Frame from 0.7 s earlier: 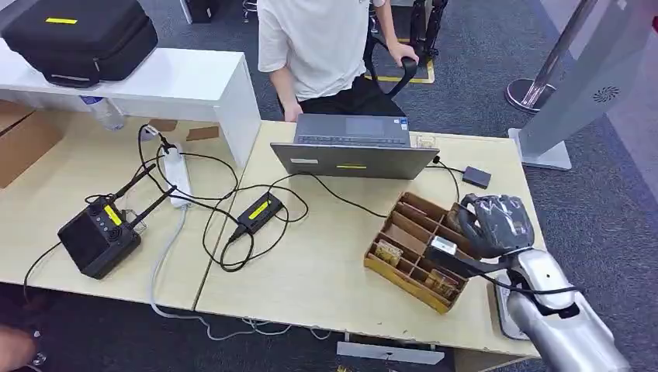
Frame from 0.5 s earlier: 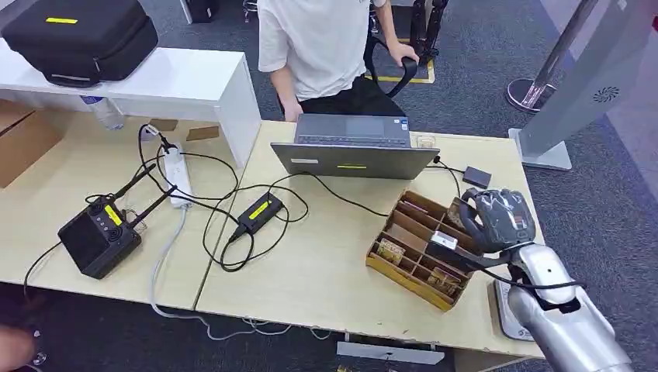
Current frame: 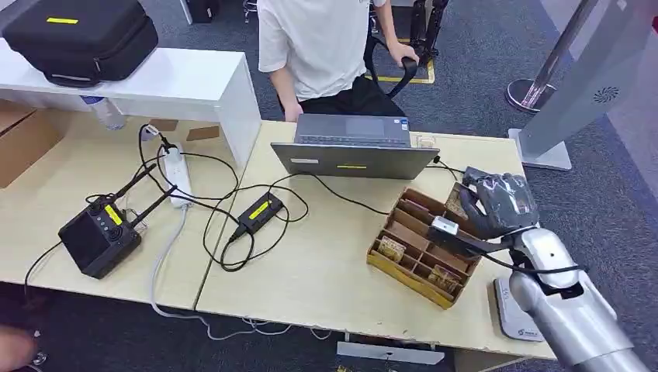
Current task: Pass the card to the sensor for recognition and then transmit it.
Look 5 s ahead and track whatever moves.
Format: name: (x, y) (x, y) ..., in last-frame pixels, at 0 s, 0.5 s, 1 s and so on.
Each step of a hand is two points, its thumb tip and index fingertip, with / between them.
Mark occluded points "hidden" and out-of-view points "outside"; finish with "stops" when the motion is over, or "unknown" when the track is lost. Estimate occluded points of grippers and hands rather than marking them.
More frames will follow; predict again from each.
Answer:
small yellow-brown card: (458, 199) (460, 177) (462, 158) (464, 141) (473, 65) (470, 43) (469, 44) hidden (427, 137) (433, 141) (433, 142)
five-fingered robot hand: (463, 193)/(467, 183) (464, 171)/(469, 160) (466, 154)/(470, 142) (467, 138)/(472, 124) (473, 63)/(479, 48) (467, 47)/(473, 29) (463, 60)/(468, 23) (459, 81)/(472, 1) (472, 85)/(484, 4) (485, 87)/(496, 7) outside
human hand on the right: (401, 66)/(416, 64) (408, 69)/(422, 75) (417, 84)/(434, 95) (437, 134)/(470, 138) (454, 107)/(479, 117) (459, 48)/(477, 62) (452, 55)/(467, 68) (421, 111)/(439, 117) (417, 141)/(437, 144) (422, 144)/(442, 148) (395, 132)/(417, 139)

